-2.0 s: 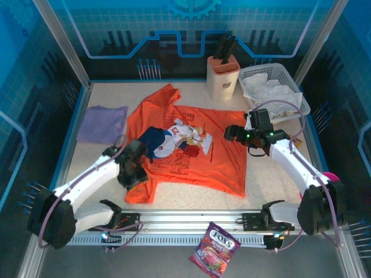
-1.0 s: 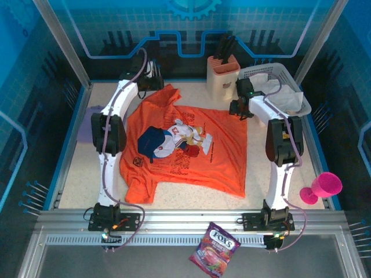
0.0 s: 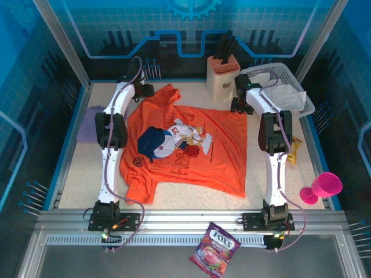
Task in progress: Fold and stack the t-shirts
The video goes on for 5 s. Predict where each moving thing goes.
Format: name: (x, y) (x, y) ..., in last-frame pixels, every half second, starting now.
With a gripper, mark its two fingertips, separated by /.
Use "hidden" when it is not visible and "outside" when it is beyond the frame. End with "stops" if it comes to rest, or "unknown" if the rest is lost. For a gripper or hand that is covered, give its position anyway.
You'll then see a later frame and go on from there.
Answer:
robot's left gripper: (139, 95)/(150, 94) (146, 102)/(156, 103) (145, 104)/(147, 104) (141, 105)/(141, 105) (135, 107)/(138, 107) (135, 106)/(140, 106) (139, 105)/(139, 105) (138, 94)/(139, 94) (134, 113)/(134, 113) (128, 122)/(128, 122) (121, 127)/(128, 126)
robot's right gripper: (236, 112)/(246, 113) (237, 110)/(246, 111) (236, 111)/(247, 111) (232, 106)/(245, 106) (230, 112)/(241, 113) (231, 111)/(239, 111) (236, 108)/(236, 108) (243, 97)/(243, 97) (246, 116)/(246, 116) (248, 132)/(248, 132) (245, 135)/(250, 136)

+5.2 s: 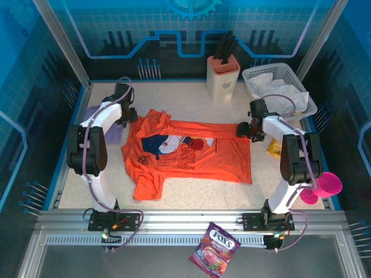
robot's left gripper: (124, 121)/(132, 120) (144, 110)/(152, 110) (148, 108)/(154, 109) (147, 112)/(153, 113) (148, 112)/(148, 113) (140, 111)/(140, 111) (139, 113)/(139, 113) (138, 112)/(138, 112) (136, 92)/(137, 92) (133, 98)/(134, 98) (128, 119)/(129, 119)
robot's right gripper: (240, 134)/(253, 137) (237, 129)/(257, 133) (236, 130)/(255, 133) (236, 130)/(255, 133) (236, 130)/(255, 133) (238, 128)/(251, 131) (245, 134)/(251, 136) (246, 137)/(247, 137) (249, 127)/(249, 127) (249, 129)/(249, 129) (249, 140)/(249, 140)

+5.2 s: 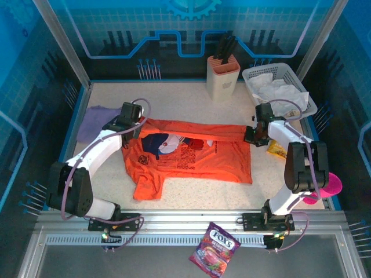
robot's left gripper: (128, 125)/(129, 125) (131, 137)/(137, 140) (140, 132)/(151, 135) (147, 141)/(154, 140) (146, 138)/(154, 137) (150, 140)/(152, 139) (152, 141)/(152, 141) (152, 154)/(161, 154) (149, 138)/(157, 138) (147, 154)/(155, 153) (150, 150)/(156, 149)
robot's right gripper: (249, 141)/(249, 141) (248, 145)/(248, 145) (240, 144)/(252, 147) (237, 139)/(253, 143) stops

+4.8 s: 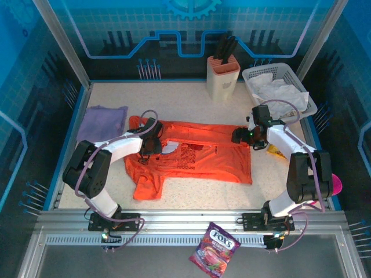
robot's left gripper: (149, 150)/(156, 149) (152, 151)/(153, 151) (156, 150)/(156, 150) (161, 160)/(163, 160) (153, 154)/(165, 151) (142, 147)/(150, 144) (140, 153)/(145, 151) (133, 154)/(143, 150) (138, 132)/(148, 129) (129, 164)/(138, 159) (130, 188)/(137, 183)
robot's right gripper: (235, 140)/(251, 143) (235, 140)/(251, 143) (235, 140)/(250, 143) (234, 140)/(250, 143) (234, 139)/(250, 142) (231, 139)/(246, 142) (223, 139)/(237, 143) (230, 139)/(244, 143) (227, 140)/(242, 143) (232, 168)/(247, 173) (238, 178)/(249, 183)

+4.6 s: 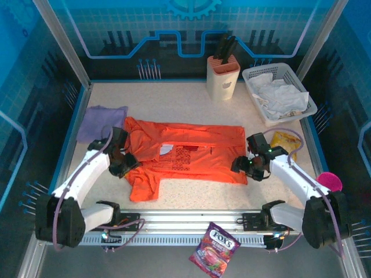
orange printed t-shirt: (180, 155) (180, 155) (180, 155) (180, 154) (180, 152) (180, 148) (180, 144) (181, 142) stops
robot's left gripper: (128, 173)/(136, 168) (130, 191)/(138, 186) (128, 198)/(136, 194) (136, 194)/(136, 194) (136, 180)/(136, 179) (135, 158)/(135, 158) (137, 138)/(137, 138) (138, 123)/(138, 123) (140, 120)/(140, 120) (142, 113)/(142, 113) (137, 116)/(148, 115)
robot's right gripper: (235, 170)/(248, 176) (238, 178)/(249, 183) (237, 180)/(247, 185) (240, 181)/(243, 182) (242, 172)/(243, 173) (240, 164)/(241, 164) (239, 152)/(239, 152) (239, 150)/(239, 150) (239, 143)/(240, 144) (237, 143)/(242, 146) (233, 135)/(247, 141)

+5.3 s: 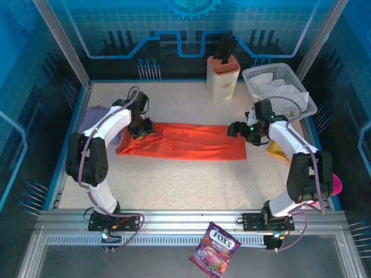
robot's left gripper: (142, 137)/(151, 134) (146, 140)/(153, 137) (143, 140)/(150, 137) (146, 138)/(150, 136) (149, 136)/(149, 135) (153, 124)/(153, 124) (161, 124)/(162, 124) (160, 124)/(169, 121) (130, 134)/(143, 129) (114, 149)/(123, 143) (114, 155)/(123, 149)
robot's right gripper: (229, 135)/(245, 141) (229, 134)/(245, 139) (229, 134)/(245, 139) (229, 134)/(245, 140) (229, 135)/(245, 140) (229, 135)/(245, 140) (229, 135)/(245, 140) (229, 135)/(245, 141) (225, 139)/(243, 144) (235, 158)/(249, 164) (240, 158)/(247, 162)

